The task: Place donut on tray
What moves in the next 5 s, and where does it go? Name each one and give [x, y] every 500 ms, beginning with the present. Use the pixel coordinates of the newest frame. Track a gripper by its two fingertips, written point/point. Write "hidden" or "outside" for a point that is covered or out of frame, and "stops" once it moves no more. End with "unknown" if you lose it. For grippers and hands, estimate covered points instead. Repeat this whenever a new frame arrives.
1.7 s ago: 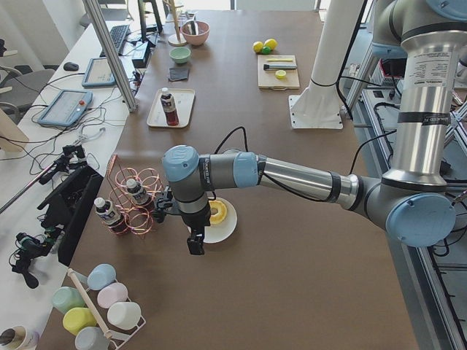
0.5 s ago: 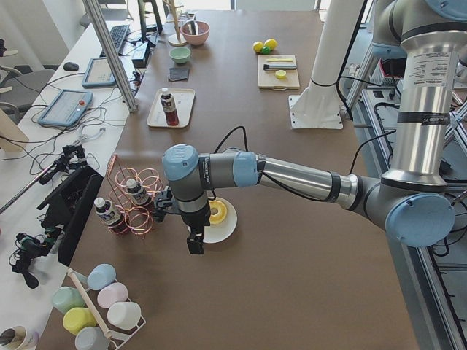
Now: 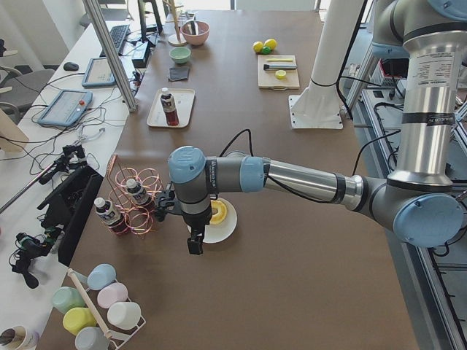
round white plate: [212, 220] [212, 220] [212, 220] [212, 220] [212, 220] [212, 220] [212, 219] [213, 216] [217, 203] [219, 164] [215, 138]
yellow glazed donut: [214, 212] [214, 212] [214, 212] [214, 212] [214, 212] [214, 212] [214, 211] [215, 209] [218, 199] [219, 161] [214, 134]
robot's left gripper: [199, 252]/[206, 226] [198, 245]/[206, 218] [195, 236]/[204, 210] [199, 248]/[208, 223] [205, 258]/[213, 235] [208, 254]/[213, 234] [213, 248]/[216, 233] [215, 241]/[215, 239] [210, 226]/[210, 224] [214, 187]/[214, 186] [217, 153]/[217, 152]
robot's right gripper: outside outside [227, 3]/outside [227, 14]/[227, 8] [227, 17]/[227, 12] [227, 18]/[228, 12] [227, 17]/[228, 12] [227, 17]/[228, 12] [228, 17]/[229, 12] [227, 17]/[228, 12] [223, 22]/[226, 19]

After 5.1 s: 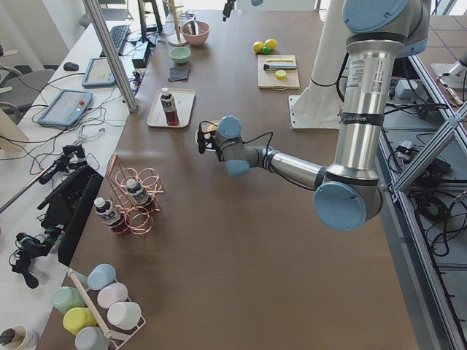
round white plate: [214, 134] [220, 105] [224, 90] [226, 82] [229, 74] [230, 72] [229, 72] [229, 72] [225, 71] [220, 70] [212, 69]
yellow glazed donut: [214, 131] [220, 101] [224, 86] [227, 79] [229, 71] [230, 69] [229, 69] [228, 69] [224, 68] [219, 67] [212, 67]
robot's left gripper: [218, 148]/[218, 147] [224, 116]/[223, 115] [237, 95]/[236, 94] [239, 88]/[239, 88] [240, 84]/[239, 83] [240, 83]/[239, 82] [240, 84]/[239, 83] [240, 84]/[239, 83] [240, 84]/[240, 83] [239, 93]/[236, 81] [231, 110]/[230, 93]
robot's right gripper: [222, 23]/[226, 20] [219, 37]/[226, 35] [227, 52]/[236, 50] [236, 61]/[246, 60] [241, 67]/[250, 66] [243, 69]/[250, 68] [246, 69]/[248, 69] [246, 69]/[248, 68] [246, 68]/[247, 68] [245, 68]/[245, 68] [230, 68]/[231, 68]

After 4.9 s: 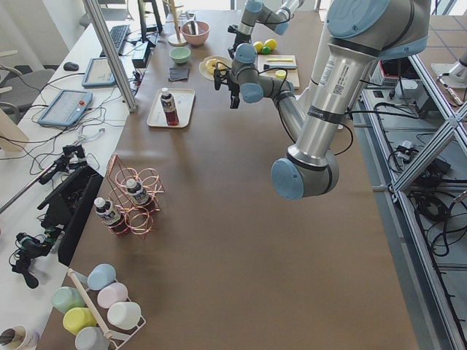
round white plate: [216, 69] [189, 73] [169, 86] [168, 92] [169, 97] [170, 101] stops
yellow glazed donut: [215, 66] [188, 70] [169, 83] [168, 89] [169, 94] [171, 98] stops
robot's left gripper: [232, 107]/[231, 91] [227, 125]/[228, 108] [226, 135]/[228, 117] [224, 137]/[226, 119] [224, 137]/[226, 119] [222, 148]/[226, 130] [205, 187]/[215, 168] [198, 226]/[211, 205] [209, 256]/[223, 232] [217, 267]/[230, 243] [219, 270]/[232, 246]
robot's right gripper: [233, 68]/[234, 68] [207, 73]/[207, 73] [185, 85]/[186, 85] [184, 95]/[185, 95] [183, 92]/[193, 91] [192, 73]/[203, 70] [211, 43]/[218, 37] [226, 16]/[228, 8] [237, 2]/outside stops

